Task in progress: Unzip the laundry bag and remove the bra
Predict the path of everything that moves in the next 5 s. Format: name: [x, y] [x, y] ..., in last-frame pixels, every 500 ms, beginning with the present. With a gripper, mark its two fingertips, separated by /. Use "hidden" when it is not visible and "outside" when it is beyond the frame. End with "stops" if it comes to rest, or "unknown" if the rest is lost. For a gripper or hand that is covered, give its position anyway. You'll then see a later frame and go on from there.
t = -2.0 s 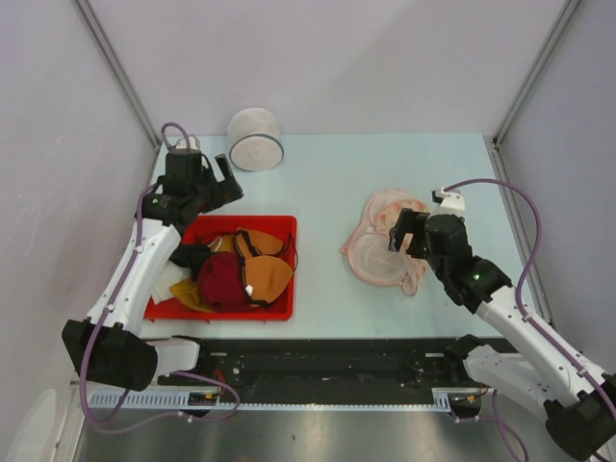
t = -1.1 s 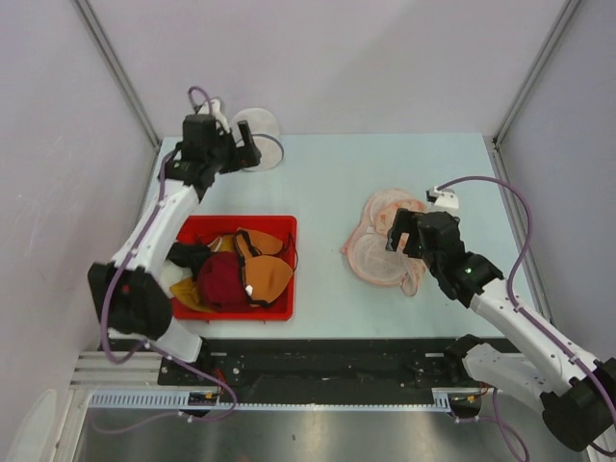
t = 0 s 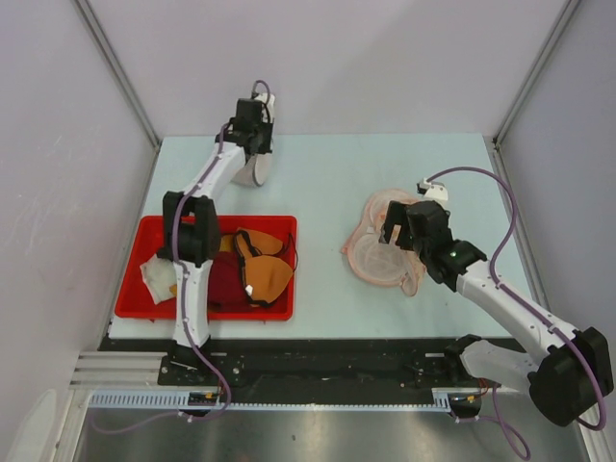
white mesh laundry bag: [252, 160] [292, 175] [325, 188] [325, 188] [326, 186] [328, 174] [354, 171] [352, 172] [352, 172] [356, 182] [354, 193]
robot's left gripper: [266, 145]/[266, 145] [298, 124]/[298, 124] [293, 160]/[301, 145] [301, 189]/[328, 191] [312, 212]/[339, 214] [327, 176]/[327, 176] [311, 129]/[329, 135] [291, 183]/[313, 181] [284, 202]/[308, 202] [276, 207]/[304, 204] [307, 197]/[329, 190]
robot's right gripper: [384, 227]/[417, 232] [390, 219]/[422, 227] [390, 228]/[422, 234] [372, 228]/[402, 232] [392, 217]/[419, 228] [409, 234]/[437, 247] [410, 232]/[437, 245] [394, 217]/[419, 229] [362, 180]/[383, 191] [365, 179]/[365, 179] [361, 174]/[361, 174]

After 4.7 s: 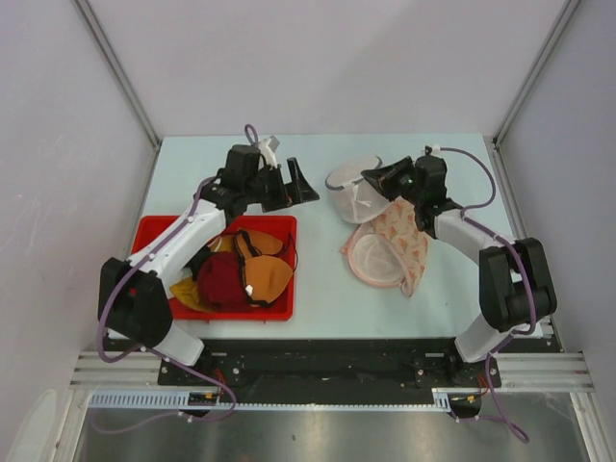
white mesh laundry bag: [358, 190] [351, 195] [350, 197] [350, 199] [354, 219] [358, 230] [360, 236] [360, 238] [360, 239] [364, 236] [372, 243]
robot's left gripper: [293, 203]/[318, 197] [313, 195]/[338, 208] [313, 180]/[332, 207] [331, 183]/[341, 202] [340, 203]/[340, 203] [343, 214]/[343, 214] [343, 214]/[343, 214] [343, 216]/[343, 216] [343, 216]/[343, 216] [346, 215]/[346, 215] [342, 198]/[356, 219]
robot's right gripper: [365, 173]/[365, 173] [357, 175]/[357, 175] [356, 176]/[356, 176] [355, 176]/[355, 176] [379, 180]/[386, 188] [354, 211]/[357, 211] [353, 215]/[358, 215] [349, 209]/[354, 208] [352, 209]/[352, 209] [389, 197]/[389, 197] [381, 208]/[381, 208]

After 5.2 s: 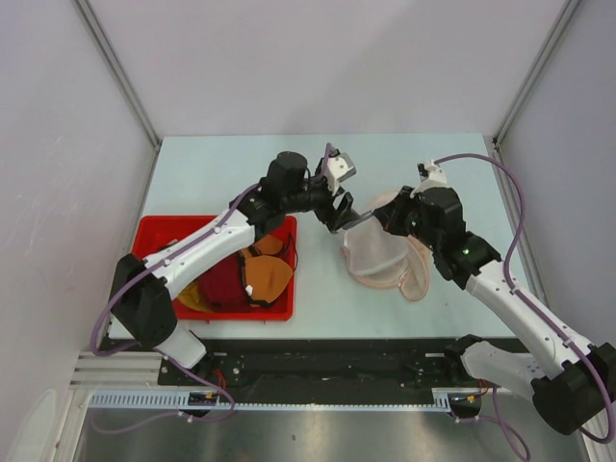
white mesh laundry bag: [375, 247] [375, 247] [377, 251] [379, 253] [378, 256] [376, 255] [370, 255] [362, 252] stops
robot's left gripper: [346, 193]/[359, 216] [364, 214]/[372, 230] [365, 222]/[365, 222] [356, 211]/[367, 235] [377, 212]/[388, 237] [382, 232]/[382, 232] [373, 231]/[373, 231] [362, 231]/[362, 231] [361, 227]/[361, 227] stops
robot's right gripper: [377, 210]/[377, 210] [374, 213]/[374, 213] [409, 219]/[409, 219] [400, 223]/[400, 223] [391, 225]/[391, 225] [400, 222]/[400, 222] [416, 215]/[416, 215] [390, 222]/[399, 225] [369, 232]/[376, 234] [373, 222]/[379, 225] [373, 223]/[377, 225]

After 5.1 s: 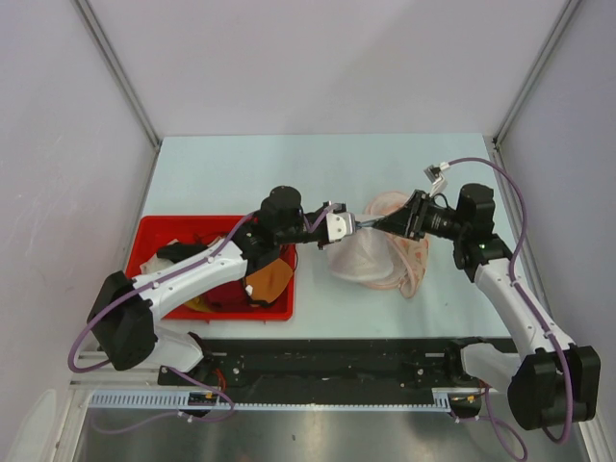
white mesh laundry bag: [361, 251] [361, 251] [358, 257] [351, 270] [353, 274] [356, 274] [362, 271] [361, 264] [358, 263] [364, 265] [370, 268]
peach patterned laundry pouch: [388, 242] [388, 242] [388, 242] [388, 242] [388, 242] [390, 241] [398, 239] [404, 236] stops
robot's left gripper: [361, 226]/[361, 226] [360, 227]/[360, 227] [360, 231]/[360, 231] [354, 211]/[360, 248] [380, 222]/[398, 251] [359, 244]/[376, 263] [369, 249]/[369, 249] [350, 240]/[350, 240] [342, 238]/[342, 238] [350, 222]/[350, 222] [353, 217]/[353, 217]
robot's right gripper: [374, 224]/[377, 224] [378, 229]/[378, 229] [384, 231]/[384, 231] [375, 239]/[375, 239] [372, 241]/[372, 241] [375, 243]/[375, 243] [398, 235]/[398, 235] [394, 229]/[394, 229] [397, 225]/[402, 229] [404, 224]/[422, 234] [387, 234]/[411, 242]

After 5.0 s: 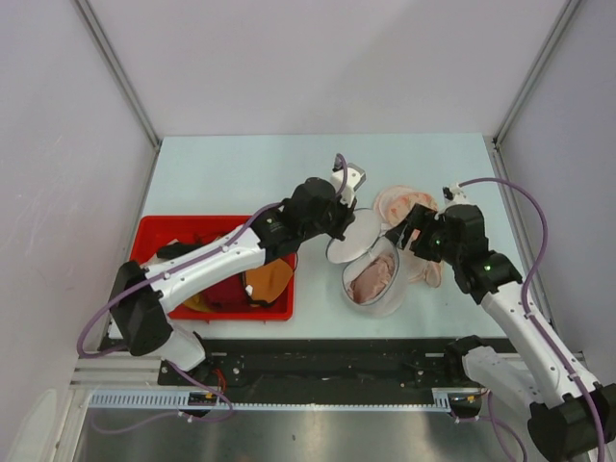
white mesh laundry bag: [370, 268] [371, 269] [368, 265] [369, 266] [370, 269] [370, 269] [371, 269] [370, 269] [364, 268] [357, 267] [357, 267]
pink satin bra: [371, 279] [371, 280] [371, 279] [367, 277] [366, 277] [366, 276] [367, 278] [368, 274] [355, 249] [320, 211] [275, 206]
robot's left gripper: [353, 217]/[353, 217] [352, 222]/[352, 222] [349, 210]/[349, 210] [332, 190]/[358, 199] [350, 241]/[369, 248] [355, 274]/[370, 275] [366, 277]/[382, 279] [370, 274]/[370, 274] [360, 239]/[360, 239] [325, 193]/[325, 193] [256, 175]/[256, 175]
robot's right gripper: [387, 234]/[411, 242] [390, 250]/[403, 253] [398, 250]/[398, 250] [393, 247]/[393, 247] [388, 246]/[388, 246] stops

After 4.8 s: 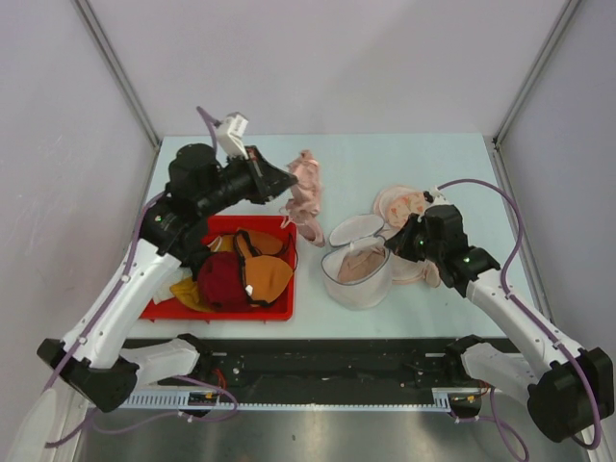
white mesh laundry bag: [357, 267] [357, 267] [357, 267] [357, 267] [356, 267] [355, 267] [357, 267] [359, 265] [348, 269] [337, 270] [341, 268]
pink satin bra: [305, 198] [243, 214] [204, 237] [210, 266] [204, 262] stops
beige bra: [360, 269] [360, 269] [360, 269] [360, 269] [357, 270] [355, 270] [359, 273] [363, 274] [357, 266] [345, 242] [274, 203]
robot's left gripper: [296, 178]/[296, 178] [226, 188]/[226, 188] [192, 229]/[192, 229] [204, 251]/[219, 239] [283, 222]/[306, 225] [349, 265]/[365, 270] [358, 275]/[375, 281] [356, 286]/[374, 292] [358, 270]/[358, 270] [340, 228]/[340, 228] [256, 179]/[256, 179]
robot's right gripper: [387, 243]/[387, 243] [386, 243]/[386, 243] [383, 244]/[383, 244] [380, 245]/[380, 245] [373, 247]/[373, 247] [371, 246]/[371, 246] [373, 245]/[373, 245] stops

